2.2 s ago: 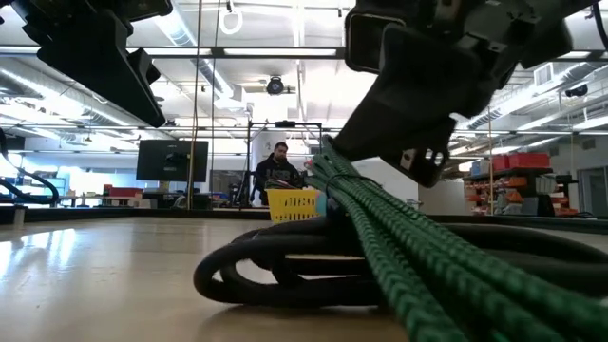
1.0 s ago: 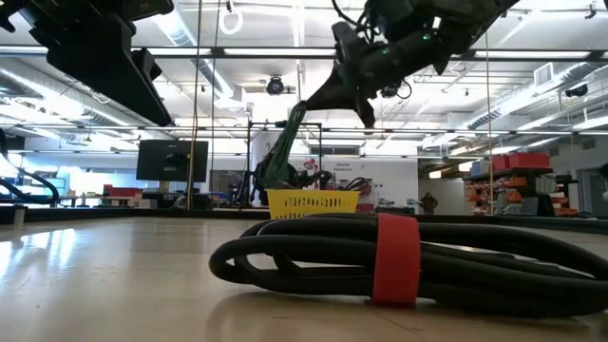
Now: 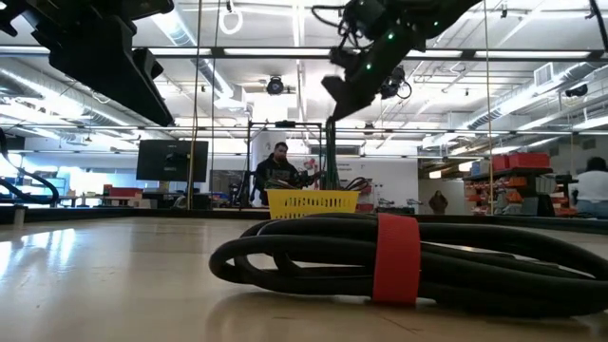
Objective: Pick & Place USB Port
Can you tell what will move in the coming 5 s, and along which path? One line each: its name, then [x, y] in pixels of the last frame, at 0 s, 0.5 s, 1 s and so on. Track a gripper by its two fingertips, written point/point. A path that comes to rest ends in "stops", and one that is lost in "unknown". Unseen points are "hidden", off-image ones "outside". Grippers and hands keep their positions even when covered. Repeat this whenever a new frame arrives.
green braided cable: [331, 157] [336, 160] [337, 161] [330, 169] [318, 171] hidden hidden hidden hidden hidden hidden
black cable with red strap: [416, 264] [416, 264] [416, 264] [416, 264] [416, 264] [416, 264] [416, 264] [416, 264] [416, 264] [421, 264] [396, 223]
robot's right gripper: [334, 119]/[334, 119] [339, 123]/[339, 123] [342, 124]/[342, 124] [334, 134]/[334, 134] [321, 139]/[321, 139] [314, 138]/[319, 139] [294, 130]/[299, 136] [330, 102]/[329, 119] [395, 108]/[388, 145] [444, 242]/[427, 265] [423, 244]/[422, 245]

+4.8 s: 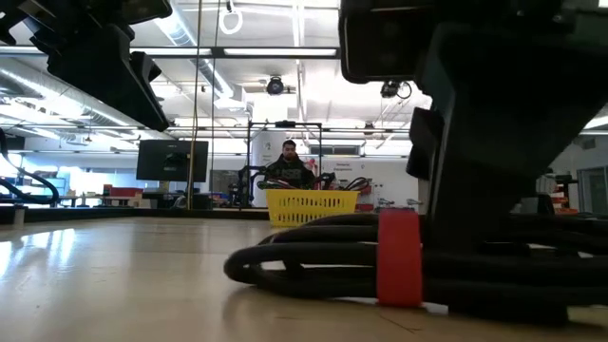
black cable with red strap: [429, 265] [347, 160] [314, 168] [308, 170] [303, 172] [301, 185] stops
robot's left gripper: [165, 128]/[159, 126] [165, 128]/[159, 126] [167, 127]/[162, 125] [175, 124]/[171, 123] [175, 124]/[170, 123] [173, 125]/[168, 124] outside outside outside outside [101, 120]/[98, 120]
robot's right gripper: [456, 283]/[453, 285] [355, 161]/[355, 162] [321, 163]/[322, 163] [327, 168]/[327, 168] [318, 167]/[318, 168] [306, 161]/[312, 163] [286, 136]/[290, 143] [280, 126]/[283, 133] [280, 126]/[282, 133] [280, 128]/[283, 134] [299, 141]/[302, 148]

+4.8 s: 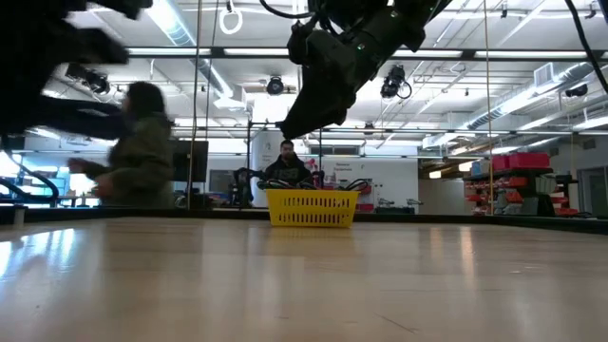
dark blue cable bundle: [46, 114] [151, 98] [218, 132] [260, 159] [289, 163] [287, 179] [288, 182] stops
robot's left gripper: [9, 138]/[2, 137] [159, 114]/[158, 114] [233, 137]/[232, 138] [272, 164]/[272, 164] [298, 173]/[298, 174] [294, 186]/[294, 186] [297, 183]/[299, 187] [289, 149]/[290, 149] [238, 88]/[236, 83] [95, 74]/[84, 66] outside
robot's right gripper: [283, 131]/[286, 137] [321, 138]/[321, 147] [309, 96]/[309, 109] [311, 131]/[314, 141] [317, 136]/[318, 146] [320, 142]/[321, 149] [320, 142]/[321, 149] [320, 143]/[322, 149] [326, 147]/[327, 154] stops

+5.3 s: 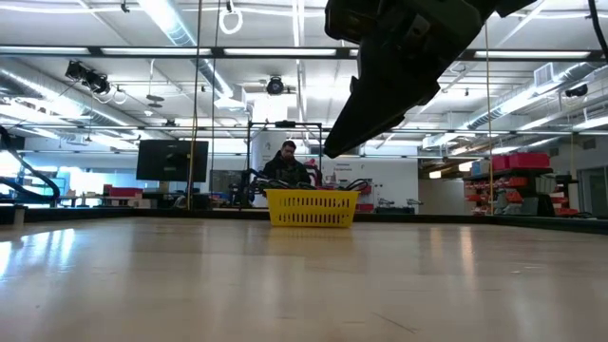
short black USB cable: hidden hidden hidden hidden [75, 131] [205, 106] [256, 124] [290, 141] [297, 157] [303, 170] [307, 175]
robot's left gripper: outside outside outside outside [70, 141]/[68, 142] [210, 115]/[209, 116] [273, 121]/[272, 121] [295, 169]/[295, 169] [305, 169]/[305, 169] [305, 169]/[305, 169] [309, 181]/[308, 181]
robot's right gripper: [329, 150]/[329, 155] [328, 147]/[327, 153] [327, 146]/[326, 153] [327, 145]/[326, 151] [322, 141]/[322, 148] [319, 138]/[319, 146] [312, 141]/[313, 147] stops

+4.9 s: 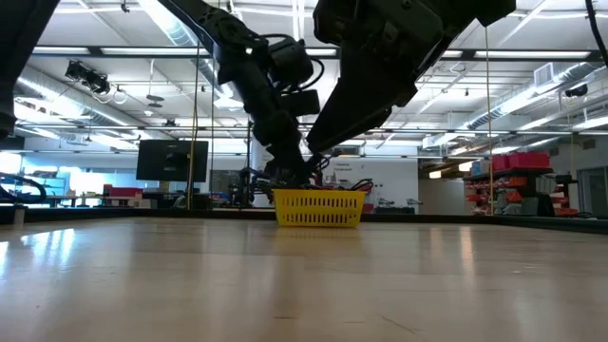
short black USB cable: [308, 172] [304, 186] stops
robot's left gripper: [308, 177]/[307, 177] [309, 182]/[308, 182] [305, 133]/[305, 133] [238, 80]/[235, 74] [166, 71]/[161, 64] [141, 35]/[137, 26] [159, 31]/[157, 22] [173, 73]/[171, 69] [160, 83]/[159, 82] [144, 78]/[143, 77] [144, 78]/[143, 77]
robot's right gripper: [311, 144]/[313, 151] [312, 145]/[313, 151] [305, 144]/[308, 148] [308, 86]/[310, 89] [363, 89]/[365, 92] [411, 98]/[412, 102] [428, 118]/[428, 122] [430, 123]/[429, 127] [432, 130]/[431, 134] [440, 143]/[438, 146] [448, 160]/[447, 164]

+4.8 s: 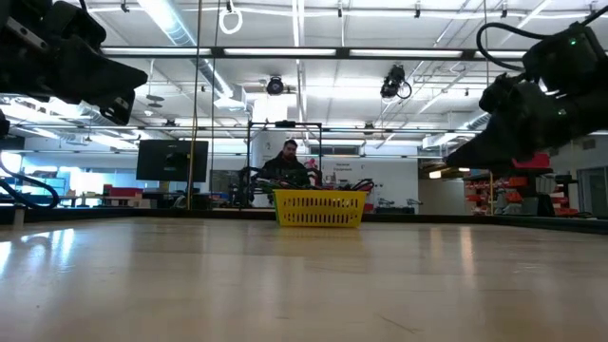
robot's left gripper: [144, 78]/[143, 77] [144, 78]/[143, 77] [140, 50]/[139, 49] [140, 49]/[139, 48] [140, 49]/[139, 49] [140, 50]/[139, 49] [140, 49]/[139, 48] [140, 49]/[139, 48] [150, 57]/[149, 56] [134, 68]/[133, 67] [140, 66]/[140, 65]
robot's right gripper: [448, 161]/[447, 164] [448, 160]/[447, 164] [446, 112]/[445, 117] [467, 50]/[465, 57] [482, 26]/[478, 34] [479, 31]/[476, 38] [470, 93]/[468, 98] [479, 88]/[475, 94] stops

